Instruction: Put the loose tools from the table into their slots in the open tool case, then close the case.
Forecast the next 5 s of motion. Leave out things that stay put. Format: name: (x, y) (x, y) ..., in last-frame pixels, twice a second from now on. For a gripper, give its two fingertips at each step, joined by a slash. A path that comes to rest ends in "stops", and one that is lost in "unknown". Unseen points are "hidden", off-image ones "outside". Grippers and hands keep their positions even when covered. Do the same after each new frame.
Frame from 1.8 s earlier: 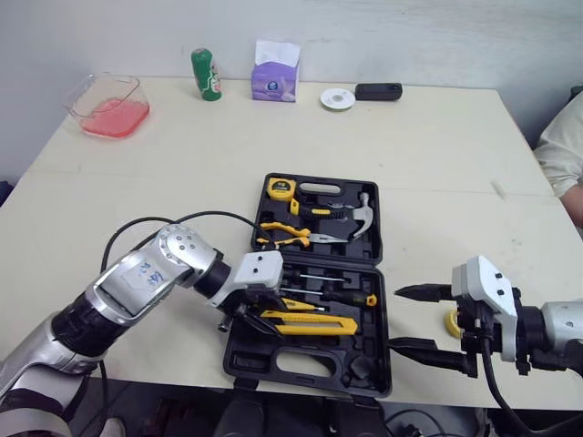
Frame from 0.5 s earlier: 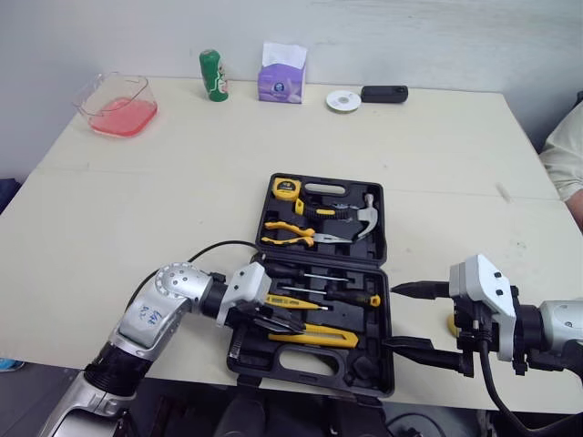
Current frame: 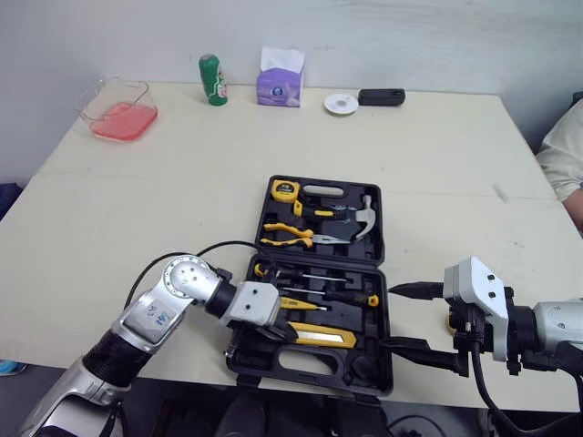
yellow tape roll: (465, 324) (466, 324) (467, 325) (462, 322) (461, 320) (463, 320) (463, 320) (460, 321) (413, 340) (367, 358) (366, 362)
left gripper: (298, 334)/(295, 341) (281, 289)/(271, 318) (132, 246)/(152, 275) (181, 239)/(190, 278) (308, 247)/(293, 310) (324, 252)/(308, 317) (330, 253)/(312, 319) (333, 253)/(315, 319) (325, 279)/(305, 343) (317, 304)/(295, 367) (319, 304)/(297, 366)
right gripper: (387, 290)/(378, 342) (411, 283)/(395, 327) (574, 315)/(541, 345) (561, 322)/(536, 361) (472, 319)/(467, 371) (466, 316)/(466, 349) (462, 315)/(464, 343) (457, 323)/(455, 337) (414, 341)/(414, 354) (370, 358)/(374, 375) (365, 360)/(377, 392)

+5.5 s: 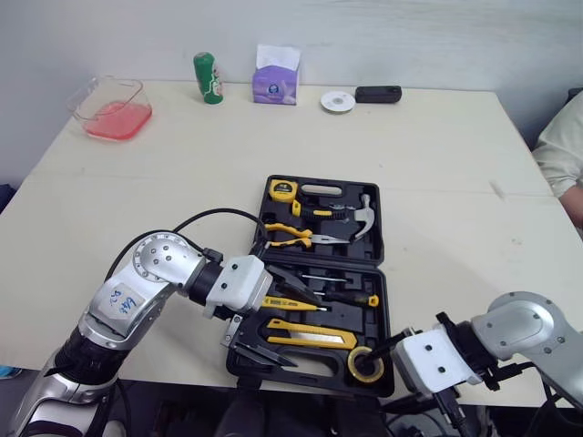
yellow utility knife: (312, 334) (311, 334) (310, 333) (310, 333) (310, 333) (309, 332) (308, 326) (306, 311) (304, 308) (300, 309) (296, 310)
yellow tape roll: (365, 365) (363, 365) (362, 365) (363, 366) (363, 366) (363, 364) (362, 356) (358, 339) (356, 335) (353, 334) (349, 333)
black plastic tool case: (313, 286) (313, 285) (312, 285) (312, 285) (312, 285) (311, 284) (310, 278) (307, 266) (306, 263) (301, 262) (296, 262)
left gripper: (322, 303)/(298, 366) (321, 302)/(297, 363) (320, 300)/(296, 361) (300, 282)/(278, 339) (280, 265)/(262, 314) (262, 257)/(253, 280) (251, 249)/(248, 255) (252, 240)/(249, 247) (213, 209)/(230, 225) (245, 213)/(248, 224) (250, 214)/(248, 223)
right gripper: (361, 361)/(380, 409) (353, 366)/(363, 393) (345, 371)/(345, 378) (359, 338)/(359, 344) (370, 306)/(371, 311) (372, 279)/(374, 284) (372, 259)/(374, 263) (369, 248)/(371, 253) (392, 223)/(376, 242) (359, 223)/(353, 233) (345, 223)/(346, 230)

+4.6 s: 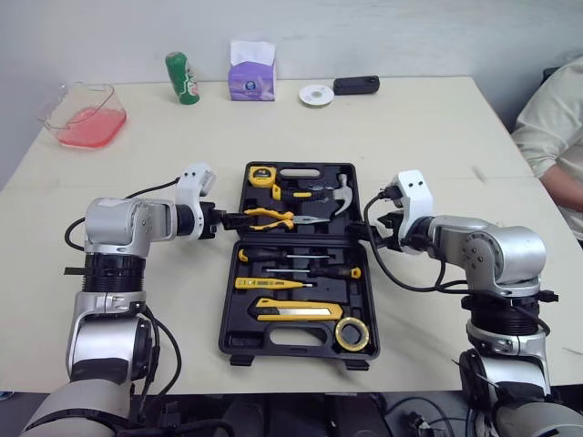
yellow utility knife: (299, 310) (295, 310) (296, 310) (299, 292) hidden hidden hidden hidden hidden hidden hidden
yellow tape roll: (352, 334) (348, 333) (349, 333) (351, 314) (344, 308) (335, 305) hidden hidden hidden hidden hidden
black plastic tool case: (300, 262) (295, 262) (296, 261) (300, 236) (295, 246) (286, 266) (307, 269) (306, 270) (310, 266) (322, 264) (336, 270)
left gripper: (256, 216)/(254, 225) (249, 214)/(247, 222) (247, 215)/(245, 224) (251, 195)/(249, 205) (216, 204)/(225, 219) (171, 221)/(195, 243) (139, 227)/(156, 244) (206, 208)/(211, 217) (250, 209)/(252, 213) (261, 217)/(263, 221) (270, 229)/(271, 233)
right gripper: (349, 225)/(347, 231) (344, 222)/(345, 229) (347, 215)/(346, 224) (354, 193)/(352, 204) (373, 200)/(364, 225) (394, 215)/(376, 258) (422, 288)/(415, 323) (386, 326)/(385, 341) (370, 325)/(370, 330) (379, 300)/(378, 304) (405, 281)/(405, 285)

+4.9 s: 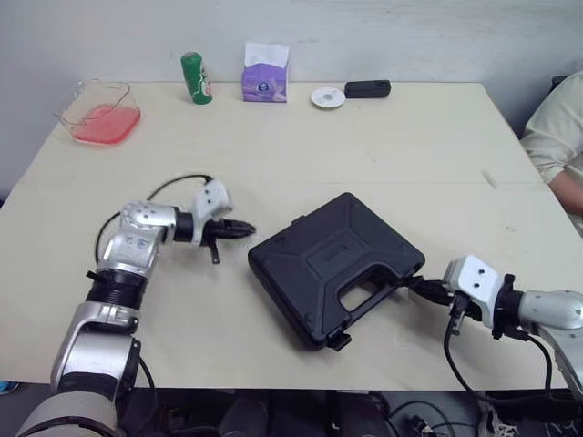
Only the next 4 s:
left gripper: (255, 227)/(256, 230) (331, 239)/(330, 243) (396, 250)/(394, 255) (391, 254)/(388, 258) (370, 261)/(367, 265) (335, 288)/(332, 292) (326, 310)/(322, 315) (328, 305)/(324, 310) (324, 301)/(321, 306)
right gripper: (404, 280)/(404, 284) (407, 284)/(406, 288) (409, 287)/(407, 292) (406, 284)/(405, 288) (397, 299)/(396, 303) (370, 337)/(370, 343) (341, 351)/(341, 357) (344, 336)/(343, 342) (353, 327)/(353, 332)

